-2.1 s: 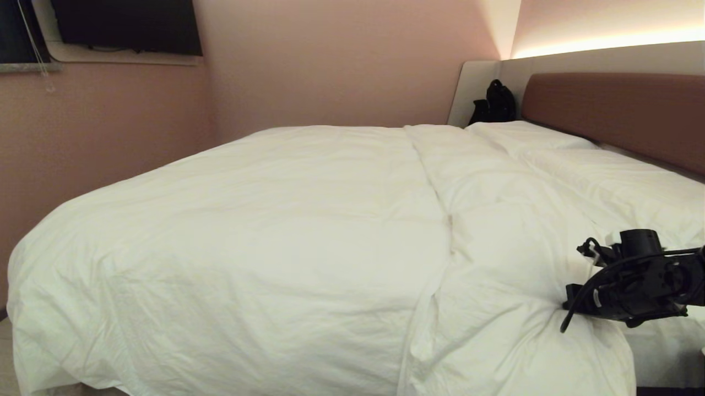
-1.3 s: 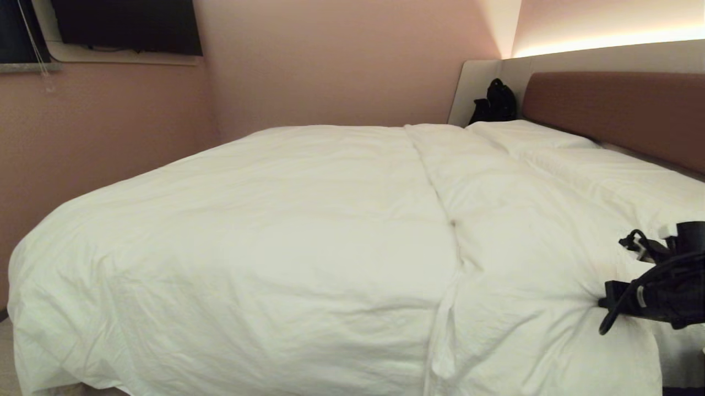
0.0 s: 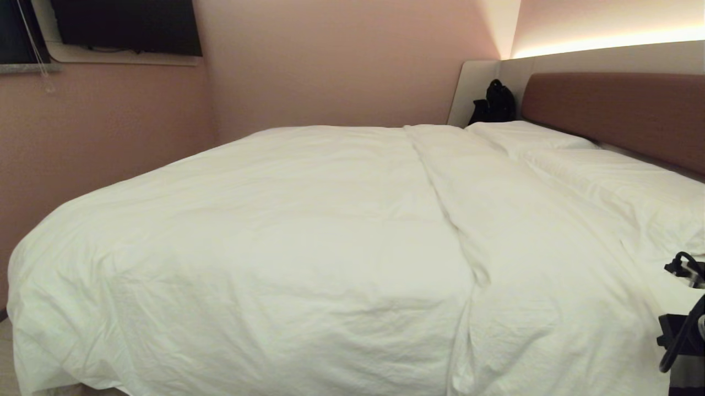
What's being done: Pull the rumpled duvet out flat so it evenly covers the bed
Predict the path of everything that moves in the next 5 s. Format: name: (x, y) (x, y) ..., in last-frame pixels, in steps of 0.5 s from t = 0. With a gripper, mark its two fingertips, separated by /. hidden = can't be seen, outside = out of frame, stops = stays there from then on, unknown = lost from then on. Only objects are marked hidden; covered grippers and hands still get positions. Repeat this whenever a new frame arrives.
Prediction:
robot's right gripper: (660, 344)/(660, 345) (663, 341)/(663, 341) (677, 282)/(677, 282) (688, 243)/(688, 243) outside outside outside outside outside outside outside

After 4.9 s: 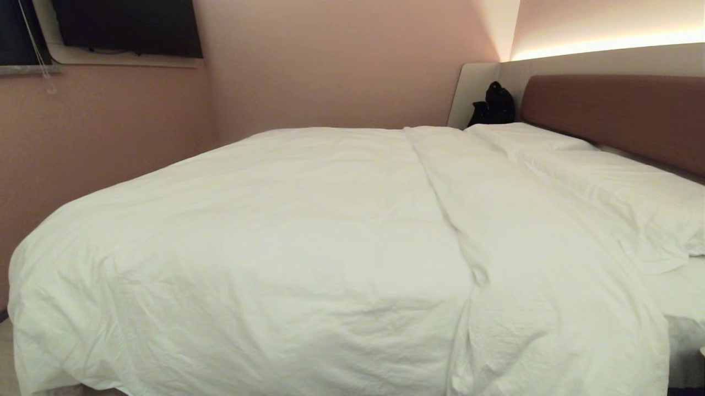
white duvet: (346, 272) (346, 272) (346, 272) (346, 272) (346, 271) (348, 267) (347, 264) (353, 265) (382, 265) (412, 264) (433, 263)

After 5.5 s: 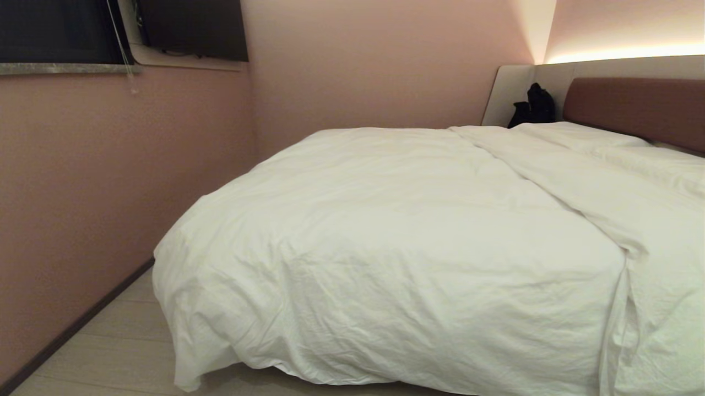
white duvet: (454, 261) (468, 259) (481, 257) (495, 255) (508, 254) (519, 253) (531, 252) (536, 252) stops

